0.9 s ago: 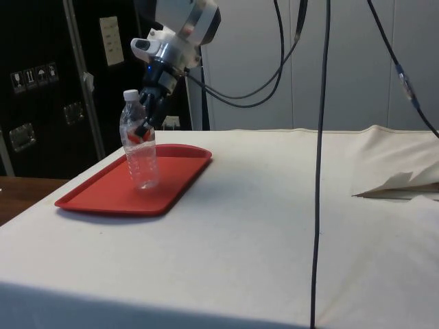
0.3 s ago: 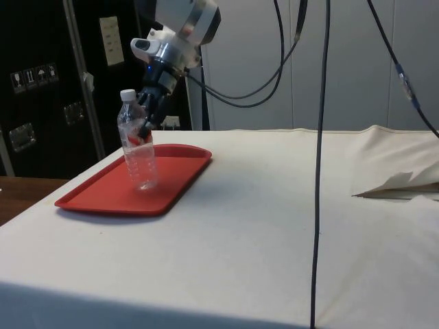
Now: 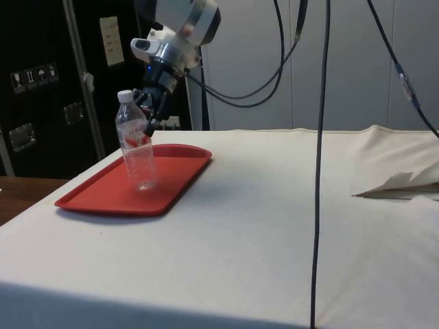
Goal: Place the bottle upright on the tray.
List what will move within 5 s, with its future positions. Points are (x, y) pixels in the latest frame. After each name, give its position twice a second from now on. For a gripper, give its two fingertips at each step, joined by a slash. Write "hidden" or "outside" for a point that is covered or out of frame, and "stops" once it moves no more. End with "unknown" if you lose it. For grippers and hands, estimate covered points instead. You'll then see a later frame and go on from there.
black two-finger gripper: (123, 123)/(146, 136) (124, 120)/(147, 132) (125, 116)/(149, 129) (126, 112)/(150, 124) (126, 108)/(151, 120) (126, 103)/(153, 114) (127, 98)/(155, 109) (128, 94)/(158, 104) (130, 90)/(160, 99) (131, 87)/(162, 94) (133, 83)/(165, 89)

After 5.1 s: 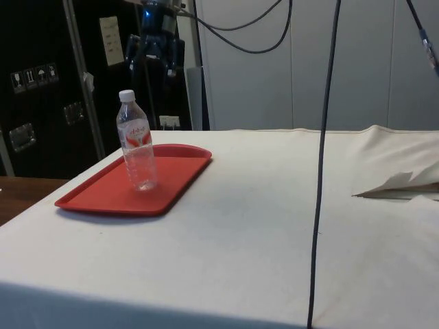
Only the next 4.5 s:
black two-finger gripper: (133, 82)/(165, 88) (134, 78)/(168, 83) (135, 73)/(171, 77) (139, 67)/(177, 69) (143, 60)/(183, 60) (149, 54)/(191, 53) (157, 49)/(201, 48) (167, 46)/(210, 46) (179, 45)/(223, 44) (187, 44)/(230, 43)

